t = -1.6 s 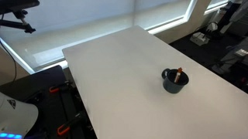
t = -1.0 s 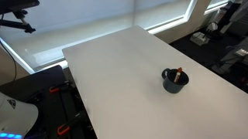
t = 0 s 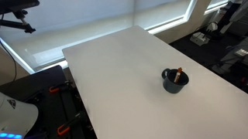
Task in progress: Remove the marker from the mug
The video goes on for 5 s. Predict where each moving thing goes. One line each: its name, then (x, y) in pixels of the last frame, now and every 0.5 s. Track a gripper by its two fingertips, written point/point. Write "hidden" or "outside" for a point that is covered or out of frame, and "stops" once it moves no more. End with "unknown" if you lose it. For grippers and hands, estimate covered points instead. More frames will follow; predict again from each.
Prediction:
gripper: outside outside outside (93, 8)/outside (96, 11)/outside (119, 24)/(113, 12) (124, 26)/(118, 13) (125, 31)/(121, 19) (138, 43)/(137, 32) (146, 46)/(144, 35) (144, 51)/(143, 41)

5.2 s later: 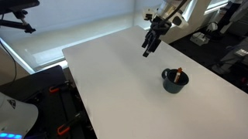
gripper: (144, 56)/(143, 47) (155, 63)/(155, 55) (157, 64)/(158, 56) (159, 67)/(161, 59) (168, 64)/(170, 56) (169, 64)/(171, 56) (169, 66)/(171, 58) (172, 68)/(174, 60) (176, 71)/(178, 62) (176, 71)/(179, 63) (175, 74)/(177, 65)

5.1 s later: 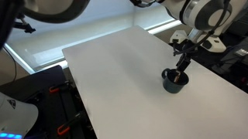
gripper: (175, 75)/(178, 66) (178, 77)/(181, 68) (177, 77)/(179, 71) (177, 76)/(179, 73) (178, 76)/(179, 73) (180, 71)/(181, 68) (182, 69)/(183, 66) (181, 72)/(182, 64) (179, 74)/(181, 65) (178, 74)/(180, 68) (182, 73)/(182, 71)

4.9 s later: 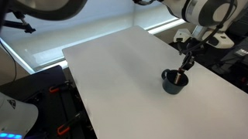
orange and white marker: (177, 78) (180, 78) (181, 77) (187, 77) (200, 68) (212, 63) (220, 69) (216, 83) (211, 87) (205, 88) (200, 88)
dark teal mug: (175, 82) (175, 82) (175, 81) (179, 81) (184, 81) stops
gripper: (181, 73)/(181, 70) (184, 73)/(184, 71) (185, 74)/(185, 72) (192, 72)/(193, 70) (208, 63)/(209, 60) (220, 57)/(221, 54) (229, 63)/(231, 60) (226, 81)/(228, 78) (208, 88)/(209, 86) (204, 88)/(207, 84) (204, 89)/(207, 83)

